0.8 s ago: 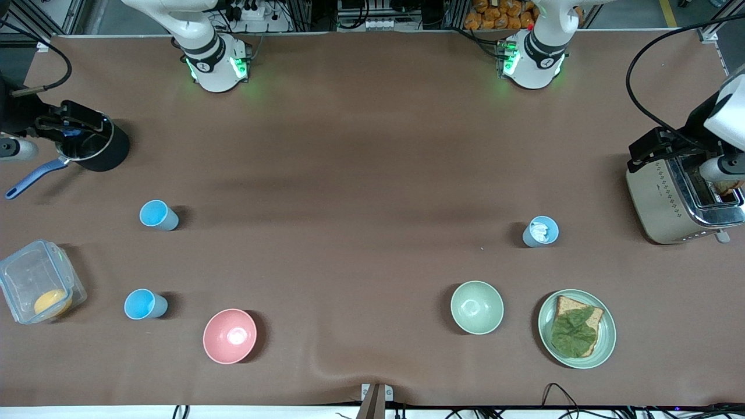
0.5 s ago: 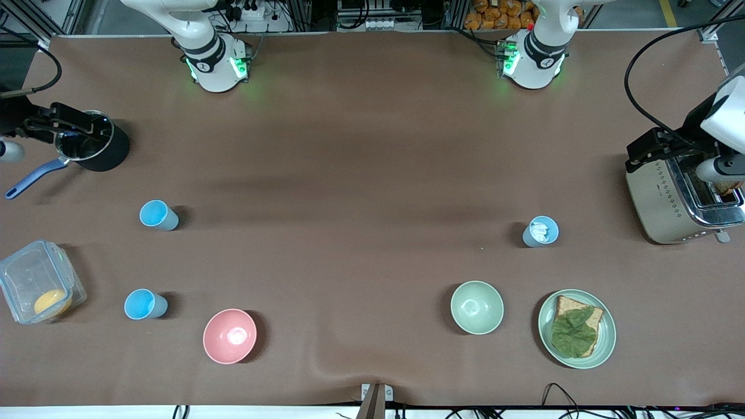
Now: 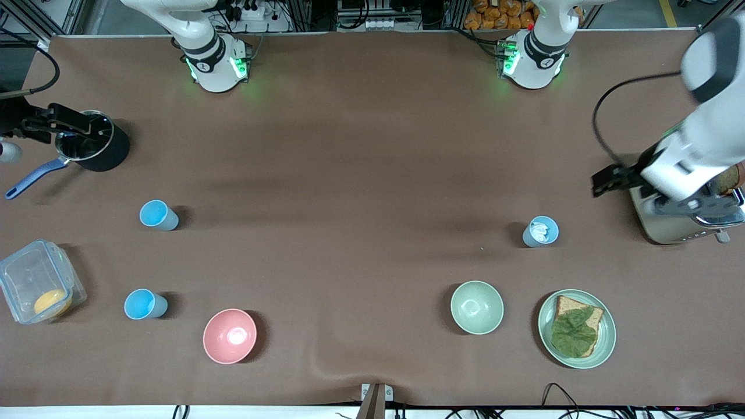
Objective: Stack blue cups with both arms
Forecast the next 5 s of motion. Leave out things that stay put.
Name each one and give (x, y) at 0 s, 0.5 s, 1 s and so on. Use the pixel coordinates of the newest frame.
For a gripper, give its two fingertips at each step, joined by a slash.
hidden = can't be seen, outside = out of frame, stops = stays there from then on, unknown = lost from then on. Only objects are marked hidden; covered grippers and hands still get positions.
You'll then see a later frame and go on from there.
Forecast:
blue cup with white contents: (540, 232) (540, 232) (540, 232) (540, 232) (540, 231) (541, 228) (503, 228) (405, 206) (365, 199) stops
robot's left gripper: (594, 195)/(637, 195) (556, 199)/(591, 199) (548, 202)/(580, 202) (548, 218)/(578, 216) (549, 226)/(573, 224) (554, 229)/(559, 229) (518, 230)/(519, 230) (411, 199)/(412, 199) (376, 194)/(377, 194) (367, 193)/(370, 192) (371, 205)/(395, 197)
robot's right gripper: (53, 139)/(96, 136) (52, 135)/(94, 132) (37, 133)/(78, 129) (45, 155)/(84, 152) (102, 210)/(135, 208) (106, 220)/(136, 217) (122, 210)/(150, 206) (129, 214)/(156, 209) (133, 217)/(156, 212) (144, 219)/(147, 218) (149, 220)/(150, 220)

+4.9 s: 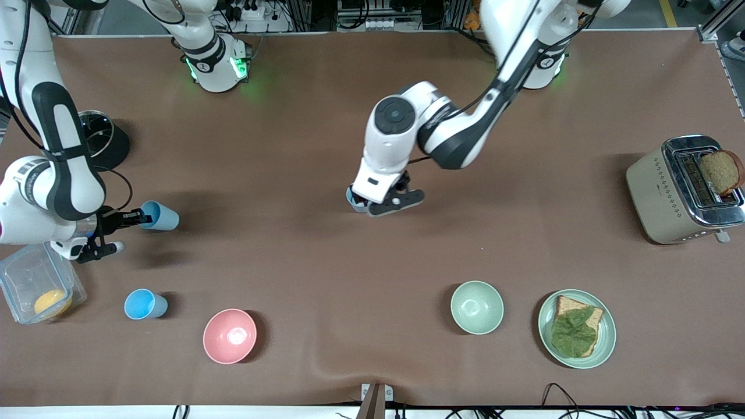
empty blue cup: (160, 216) (202, 222) (261, 220) (327, 200) (357, 186) stops
robot's left gripper: (366, 203)/(387, 196) (477, 226)/(514, 212) (568, 219)/(607, 202) (599, 197)/(641, 184) (606, 184)/(647, 172) (611, 180)/(653, 168) (603, 179)/(646, 168) (600, 177)/(642, 166) (594, 177)/(637, 166) (598, 176)/(641, 166) (600, 173)/(643, 163)
robot's right gripper: (148, 220)/(149, 219) (169, 228)/(171, 228) (256, 217)/(257, 217) (328, 196)/(329, 196) (344, 184)/(345, 184) (344, 189)/(346, 189) (348, 185)/(349, 186) (346, 185)/(350, 187) (294, 193)/(324, 200) (178, 213)/(212, 210) (64, 164)/(105, 161)

